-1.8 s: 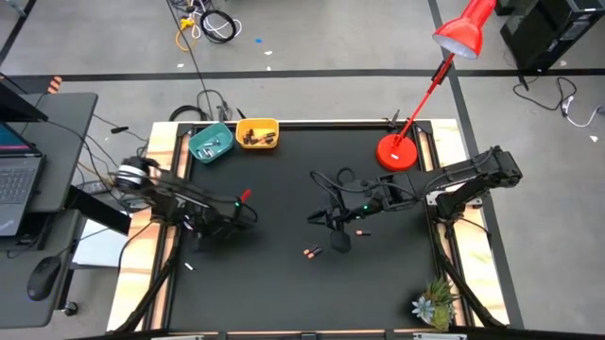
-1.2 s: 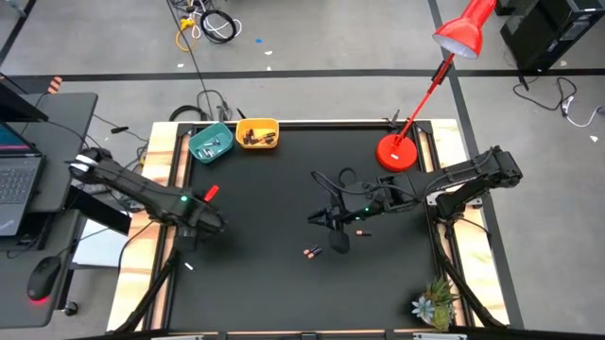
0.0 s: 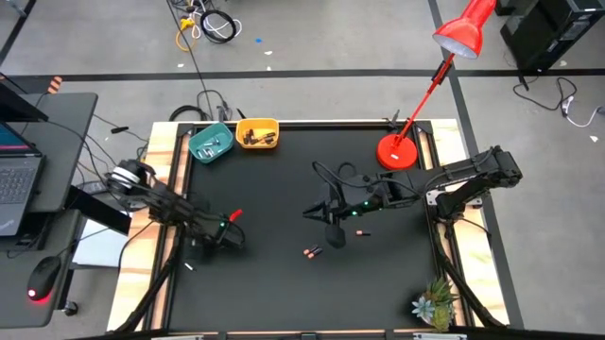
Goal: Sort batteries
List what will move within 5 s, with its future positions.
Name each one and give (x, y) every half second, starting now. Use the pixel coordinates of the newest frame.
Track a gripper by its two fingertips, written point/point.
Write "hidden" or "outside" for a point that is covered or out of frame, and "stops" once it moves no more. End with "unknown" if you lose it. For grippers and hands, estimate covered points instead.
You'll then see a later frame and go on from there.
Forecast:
left gripper: (193, 236)/(198, 225) (190, 235)/(196, 224) (201, 234)/(206, 223) (208, 229)/(212, 217) (199, 224)/(202, 211) (194, 221)/(197, 208) (198, 219)/(201, 207) (221, 215)/(224, 204) (234, 200)/(235, 194) (208, 216)/(210, 206) (201, 218)/(203, 208)
right gripper: (302, 216)/(302, 213) (302, 217)/(302, 214) (302, 219)/(302, 216) (302, 219)/(302, 216) (301, 220)/(301, 217) (300, 218)/(300, 216) (300, 216)/(300, 214) (299, 218)/(299, 216) (289, 221)/(289, 218) (280, 217)/(280, 214) (282, 228)/(282, 225)

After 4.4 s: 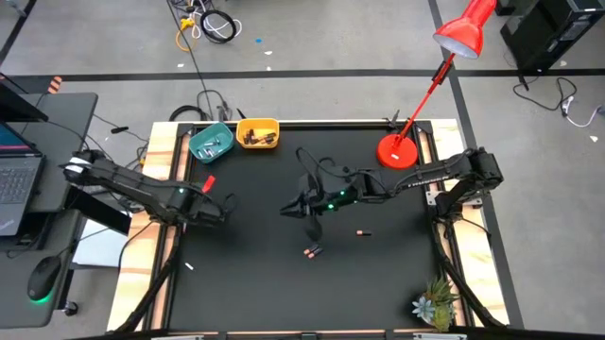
left gripper: (209, 215)/(212, 206) (202, 218)/(205, 208) (195, 220)/(198, 209) (193, 220)/(196, 208) (192, 218)/(194, 207) (191, 216)/(194, 206) (192, 215)/(194, 207) (195, 216)/(197, 205) (193, 216)/(195, 205) stops
right gripper: (280, 214)/(280, 212) (282, 226)/(282, 223) (284, 237)/(284, 234) (285, 240)/(285, 237) (286, 240)/(286, 238) (286, 241)/(286, 238) (287, 236)/(287, 233) stops

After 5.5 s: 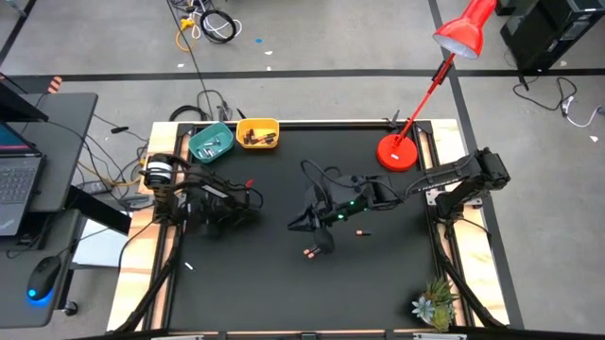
small silver battery: (189, 209) (191, 208) (190, 208) hidden hidden hidden hidden (205, 196) (207, 197) (211, 201) (219, 195)
left gripper: (192, 211)/(193, 202) (203, 210)/(205, 200) (197, 208)/(197, 198) (191, 205)/(190, 194) (185, 202)/(182, 191) (197, 193)/(192, 182) (208, 185)/(202, 174) (213, 185)/(205, 174) (208, 199)/(199, 185) (211, 203)/(206, 193) (220, 196)/(216, 192)
right gripper: (287, 230)/(287, 227) (287, 228)/(287, 225) (289, 227)/(289, 224) (293, 224)/(293, 221) (297, 222)/(297, 219) (296, 219)/(296, 216) stops

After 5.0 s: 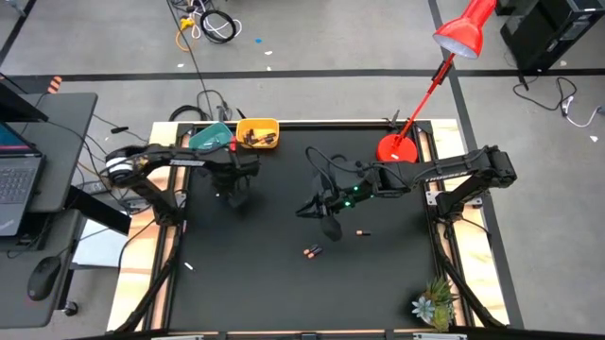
left gripper: (220, 196)/(216, 192) (222, 182)/(215, 177) (225, 193)/(215, 186) (227, 201)/(216, 194) (225, 201)/(219, 197) (236, 190)/(231, 186) (247, 178)/(243, 174) (252, 173)/(249, 170) (249, 179)/(245, 175) (245, 184)/(242, 181) (245, 187)/(241, 184)
right gripper: (295, 216)/(295, 213) (295, 219)/(295, 216) (294, 218)/(294, 215) (294, 216)/(294, 213) (294, 215)/(294, 212) (294, 213)/(294, 210) (294, 211)/(294, 207) (295, 213)/(295, 209) (298, 220)/(298, 217) (300, 228)/(300, 224) (301, 229)/(301, 225)

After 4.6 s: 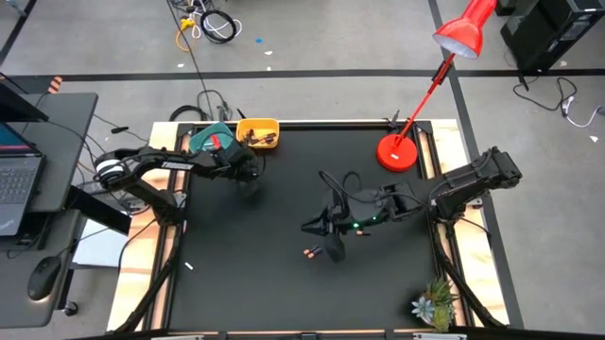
left gripper: (245, 185)/(241, 182) (246, 185)/(242, 182) (248, 169)/(245, 165) (216, 151)/(210, 147) (226, 175)/(223, 169) (234, 205)/(234, 196) (220, 250)/(225, 242) (204, 265)/(212, 257) (191, 276)/(201, 270) (188, 274)/(199, 267) (186, 272)/(197, 265)
right gripper: (301, 230)/(301, 226) (301, 228)/(301, 225) (301, 227)/(301, 224) (299, 225)/(299, 222) (299, 226)/(299, 223) (299, 227)/(299, 224) (297, 228)/(297, 225) (294, 235)/(294, 232) (292, 240)/(292, 236) (291, 236)/(291, 233) (290, 233)/(290, 229)

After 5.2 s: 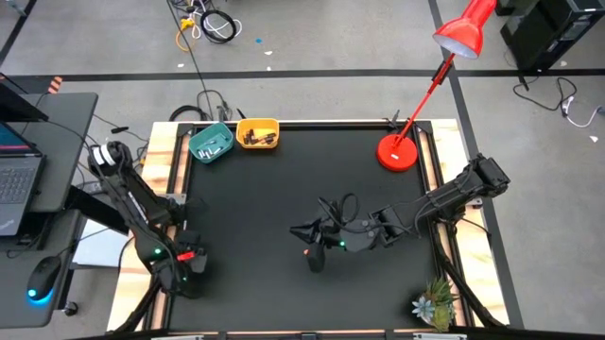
left gripper: (185, 271)/(196, 264) (187, 268)/(192, 265) (209, 259)/(212, 255) (227, 246)/(229, 242) (242, 206)/(242, 201) (247, 165)/(246, 162) (235, 146)/(232, 143) (227, 139)/(221, 135) (234, 146)/(227, 139) (243, 163)/(237, 154) (219, 196)/(218, 185)
right gripper: (289, 231)/(289, 228) (289, 230)/(289, 227) (288, 233)/(288, 230) (287, 231)/(287, 227) (299, 203)/(299, 199) (308, 193)/(308, 190) (307, 164)/(307, 161) (305, 139)/(305, 136) (305, 136)/(305, 133) (305, 146)/(305, 143) (304, 170)/(304, 167)

